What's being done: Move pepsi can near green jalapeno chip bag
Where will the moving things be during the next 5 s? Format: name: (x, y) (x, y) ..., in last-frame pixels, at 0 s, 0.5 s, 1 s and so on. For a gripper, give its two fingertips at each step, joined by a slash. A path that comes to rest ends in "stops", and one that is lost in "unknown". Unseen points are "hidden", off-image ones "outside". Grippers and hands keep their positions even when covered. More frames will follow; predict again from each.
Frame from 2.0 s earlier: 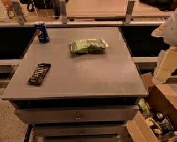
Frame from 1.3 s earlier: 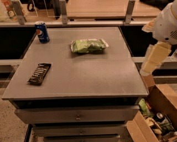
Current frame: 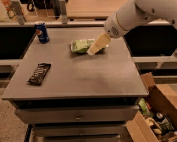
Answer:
robot gripper: (90, 53)/(97, 28) (83, 49)/(92, 27) (77, 45)/(87, 26) (70, 41)/(79, 24) (58, 35)/(68, 21) (53, 34)/(63, 21) (51, 35)/(61, 22) (50, 36)/(59, 23) (48, 37)/(57, 23) (44, 38)/(53, 24) (41, 38)/(50, 23)

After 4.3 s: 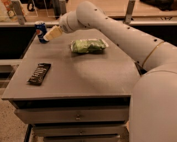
blue pepsi can: (42, 32) (42, 32) (42, 32) (42, 32) (42, 32) (42, 32) (42, 32) (42, 32) (40, 33) (37, 32) (40, 30)
robot gripper: (45, 38)/(54, 24) (42, 38)/(51, 23) (40, 38)/(49, 23) (38, 37)/(47, 23) (35, 37)/(45, 23) (33, 39)/(43, 24) (31, 40)/(41, 25) (29, 40)/(39, 26) (29, 37)/(36, 27) (30, 33)/(34, 28) (33, 30)/(37, 25)

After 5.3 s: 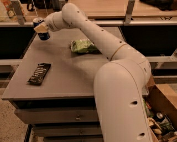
blue pepsi can: (41, 29) (48, 28) (54, 32) (54, 32) (54, 32) (54, 32) (54, 32) (53, 32) (52, 32) (49, 33) (51, 31)
robot gripper: (35, 29)/(39, 24) (42, 27)/(45, 22) (49, 27)/(50, 23) (52, 29)/(55, 23) (55, 31)/(60, 22) (51, 33)/(59, 22) (48, 36)/(57, 22) (44, 36)/(53, 24) (44, 36)/(50, 25) (44, 34)/(48, 27) (46, 32)/(50, 26)

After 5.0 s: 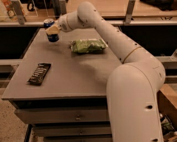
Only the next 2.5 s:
blue pepsi can: (51, 31) (54, 29) (58, 29) (60, 31) (62, 32) (62, 33)
robot gripper: (46, 32)/(50, 26) (50, 30)/(53, 24) (54, 30)/(57, 24) (56, 32)/(59, 25) (58, 33)/(61, 27) (56, 38)/(63, 25)

